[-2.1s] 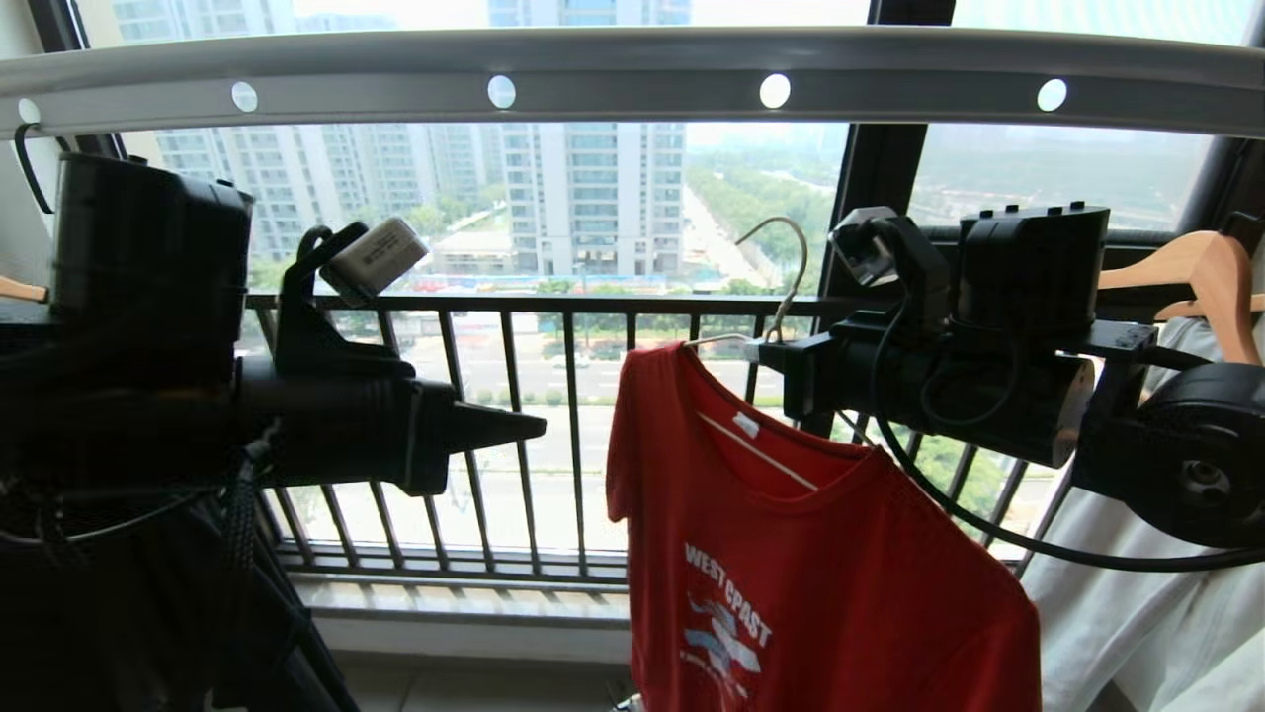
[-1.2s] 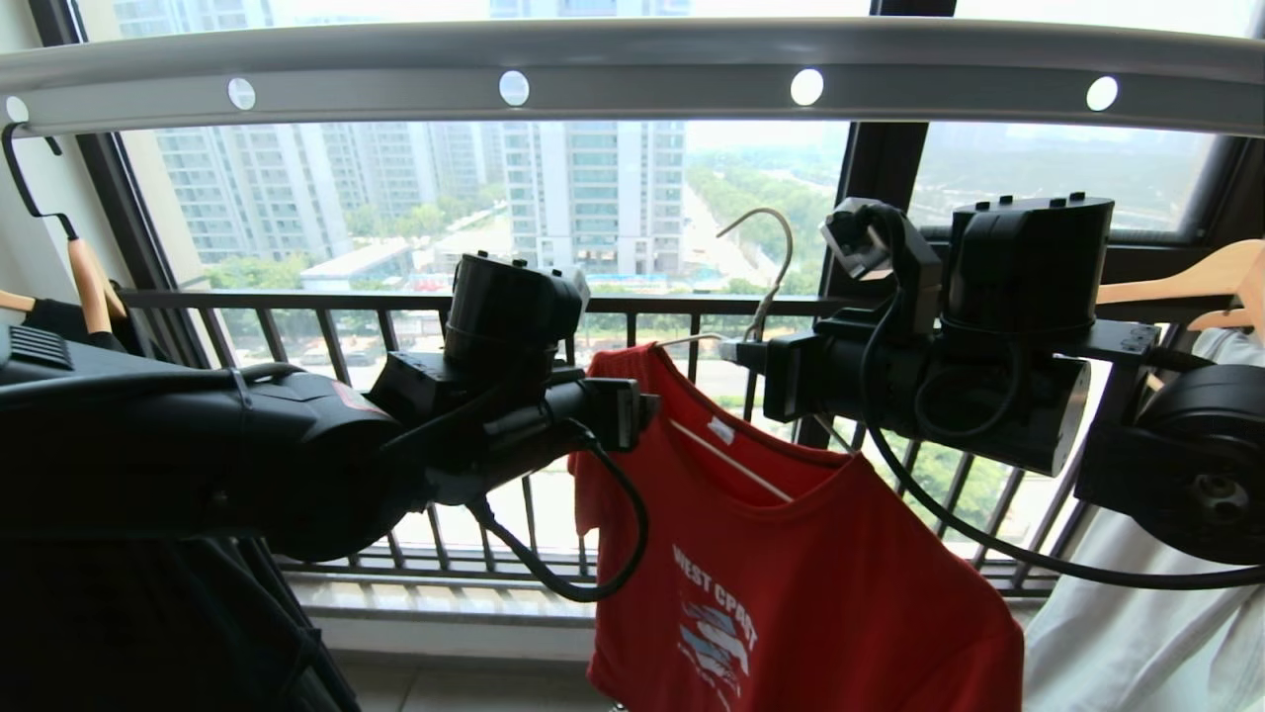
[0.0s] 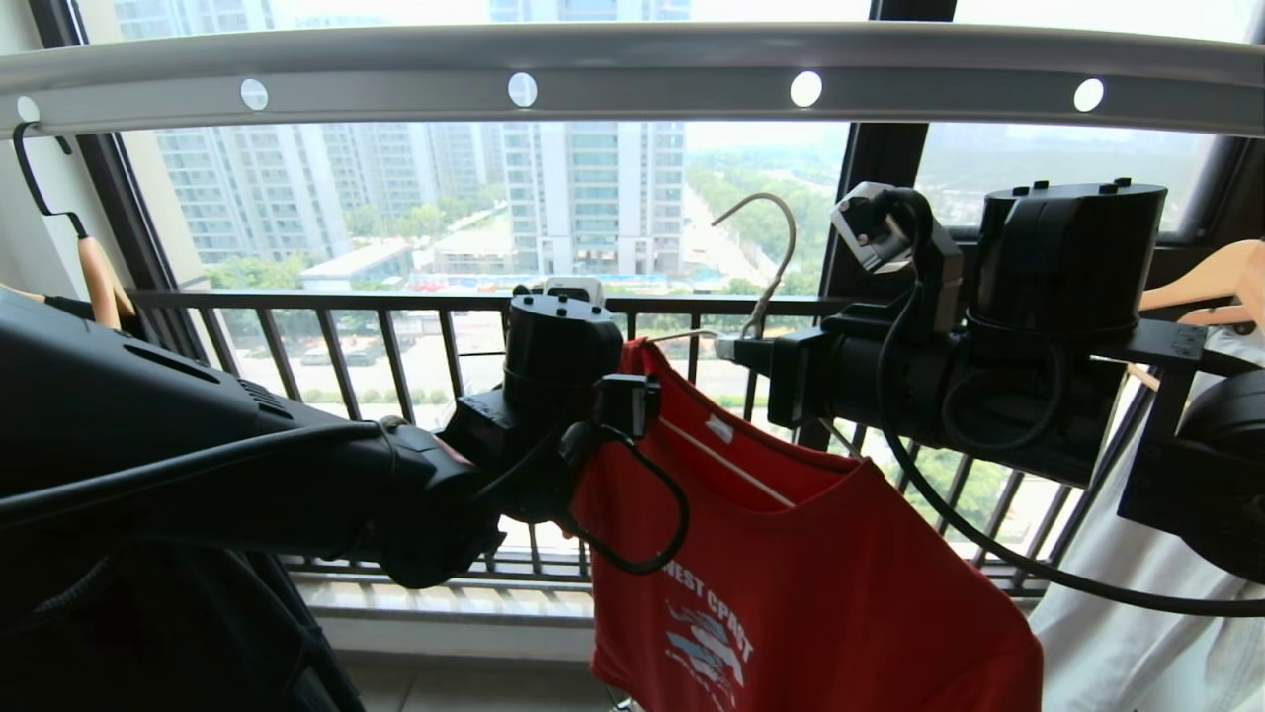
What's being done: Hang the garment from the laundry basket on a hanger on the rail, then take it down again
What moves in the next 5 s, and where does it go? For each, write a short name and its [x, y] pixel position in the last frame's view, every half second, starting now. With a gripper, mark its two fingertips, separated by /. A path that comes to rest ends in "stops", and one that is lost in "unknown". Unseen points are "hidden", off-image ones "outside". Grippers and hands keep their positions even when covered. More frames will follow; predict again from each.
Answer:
red printed T-shirt: [791, 562] [785, 561] [767, 558] [754, 552] [741, 547] [737, 547] [760, 560] [766, 568] [759, 558] stops
thin wire hanger: [798, 429] [796, 429] [785, 429] [778, 430] [772, 431] [771, 431] [774, 431] [762, 396] [757, 365] [755, 340] [756, 331]
robot's left gripper: [558, 368]/[655, 373] [573, 367]/[635, 370] [568, 343]/[573, 343] [519, 326]/[522, 326] [519, 349]/[522, 349] [525, 359]/[528, 358] [551, 395]/[554, 395] [597, 437]/[600, 437] [631, 440]/[635, 440] [638, 519]/[642, 521] [664, 576]/[667, 580]
robot's right gripper: [725, 349]/[729, 348] [724, 349]/[729, 348] [725, 352]/[729, 351] [724, 358]/[728, 357] [724, 362]/[728, 361] [724, 362]/[728, 361] [724, 361]/[728, 360] [719, 326]/[724, 326] [726, 275]/[730, 275] [735, 265]/[739, 265] [742, 257]/[746, 257]

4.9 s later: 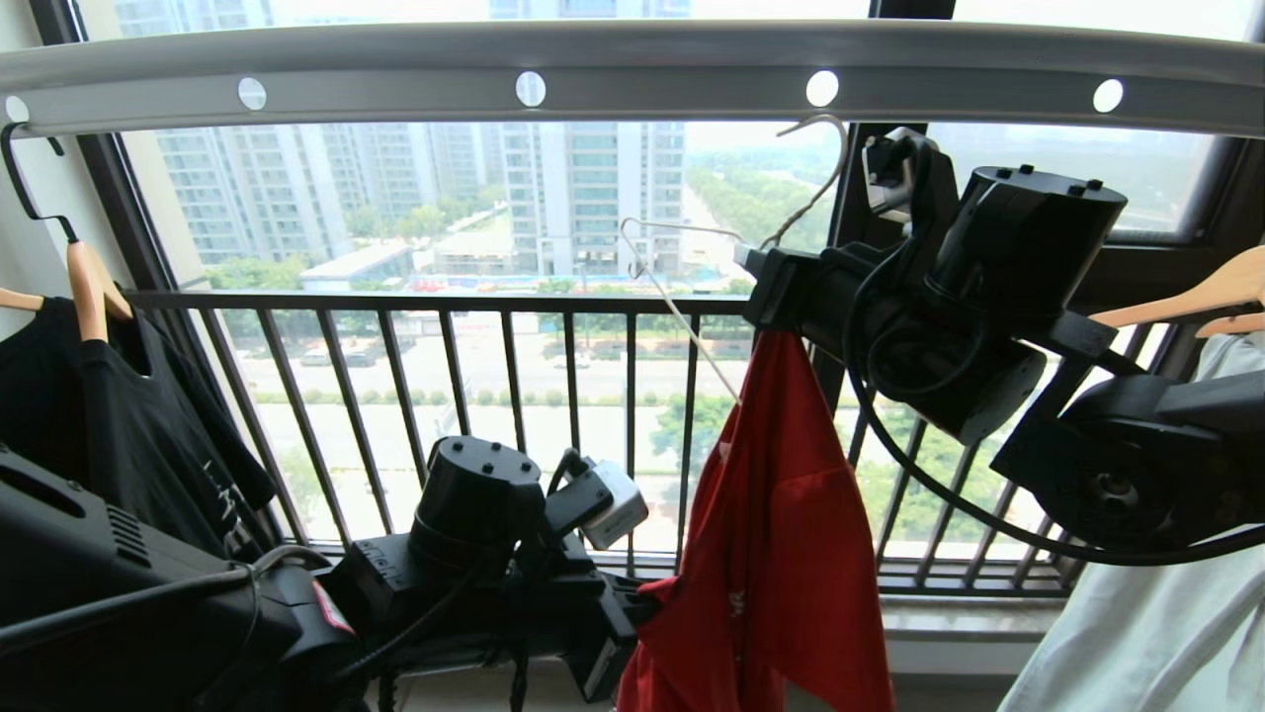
red printed T-shirt: [763, 550] [744, 541] [729, 534] [744, 532] [742, 543] [694, 593] [645, 642] [643, 641] [648, 632] stops
thin wire hanger: [757, 330] [749, 338] [741, 342] [742, 324] [744, 315] [747, 331] [751, 348] [770, 357] [791, 365] [809, 372] [814, 370]
robot's left gripper: [666, 590]/[669, 594] [598, 454]/[601, 455] [601, 450]/[605, 451] [686, 595]/[689, 597] [691, 658]/[694, 661] [654, 561]/[658, 563] [659, 542]/[662, 543] [651, 533]/[654, 534] [646, 525]/[649, 526] [660, 508]/[663, 510] [646, 512]/[666, 525]
robot's right gripper: [742, 257]/[746, 258] [739, 271]/[743, 272] [724, 263]/[728, 264] [731, 243]/[735, 243] [751, 222]/[755, 224] [745, 243]/[749, 244] [741, 278]/[745, 278] [746, 316]/[749, 316] [761, 327]/[765, 327] [783, 308]/[787, 307] [784, 306]/[788, 306]

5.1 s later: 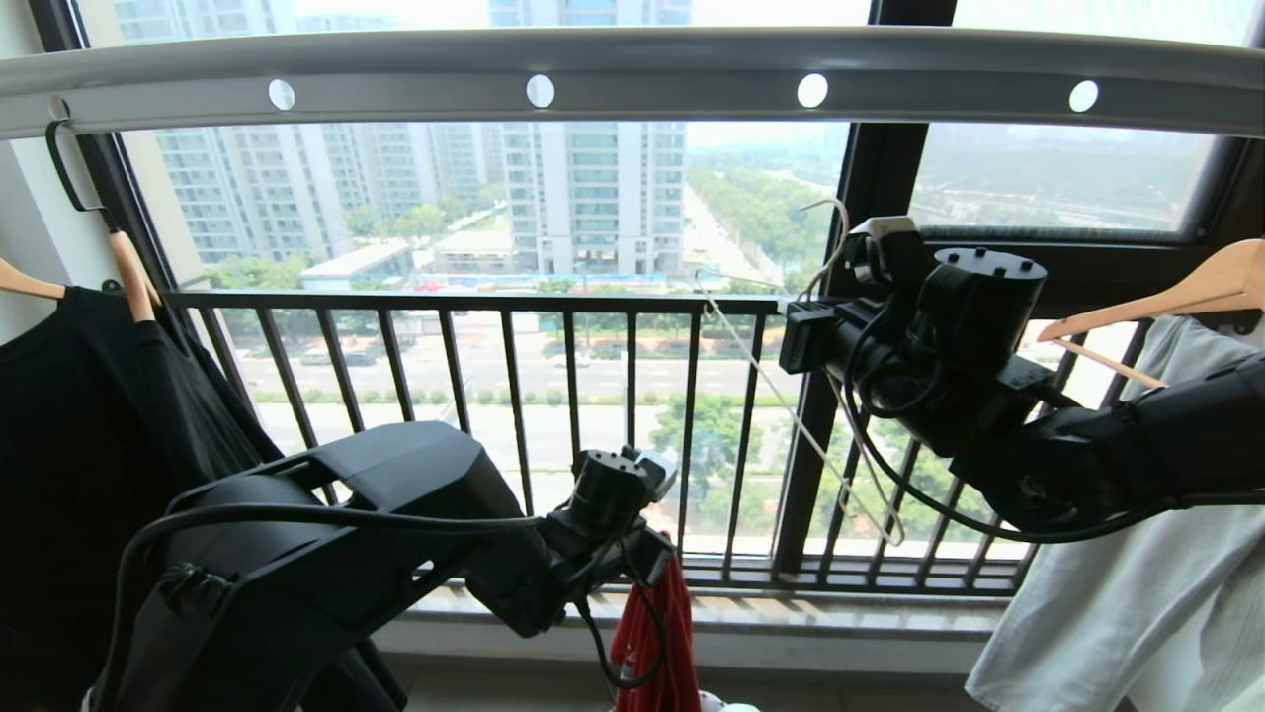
red printed T-shirt: [654, 633] [659, 694] [659, 706] stops
thin wire hanger: [814, 370] [816, 368] [812, 388] [807, 412] [813, 401] [836, 337] [858, 273] [846, 278] [835, 283] [825, 291] [807, 302]
robot's left gripper: [642, 512]/[668, 530] [611, 529]/[658, 572] [590, 523]/[632, 560] [577, 488]/[579, 490] [538, 435]/[541, 437] [483, 387]/[486, 390] [453, 360]/[457, 362] [442, 350]/[446, 353] [433, 343]/[437, 345] [428, 339]/[433, 341] [436, 348]/[440, 350]
robot's right gripper: [785, 306]/[789, 306] [787, 304]/[792, 303] [785, 312]/[789, 312] [768, 360]/[773, 359] [775, 329]/[780, 327] [781, 237]/[787, 235] [816, 205]/[822, 204] [818, 212]/[824, 210] [807, 220]/[812, 218] [796, 234]/[801, 232] [769, 277]/[841, 248]

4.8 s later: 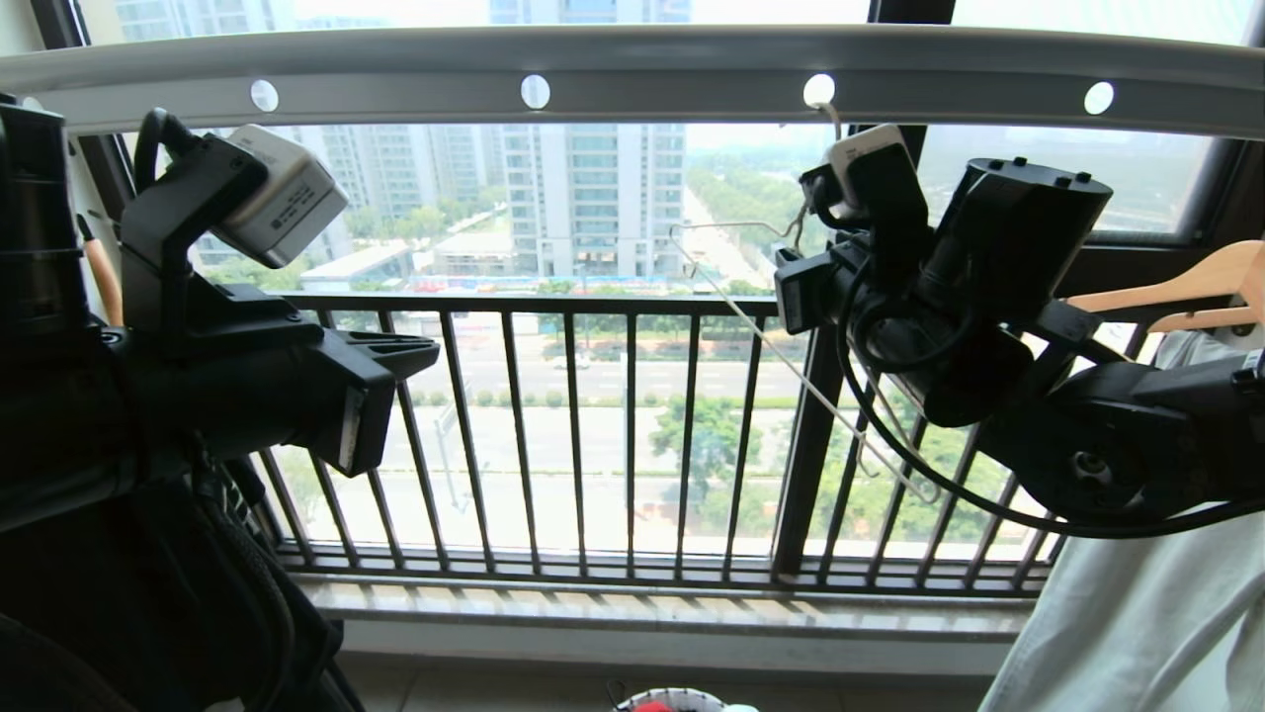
thin wire hanger: [810, 299] [802, 306] [789, 301] [800, 308] [811, 315] [814, 320] [808, 317] [799, 312] [809, 318] [819, 324] [823, 327]
robot's left gripper: [431, 340]/[435, 343] [452, 362]/[456, 364] [466, 389]/[469, 392] [398, 469]/[402, 471] [80, 529]/[85, 529] outside outside outside stops
robot's right gripper: [775, 252]/[822, 235] [807, 263]/[920, 219] [1043, 281]/[1153, 240] outside outside outside outside outside outside outside outside

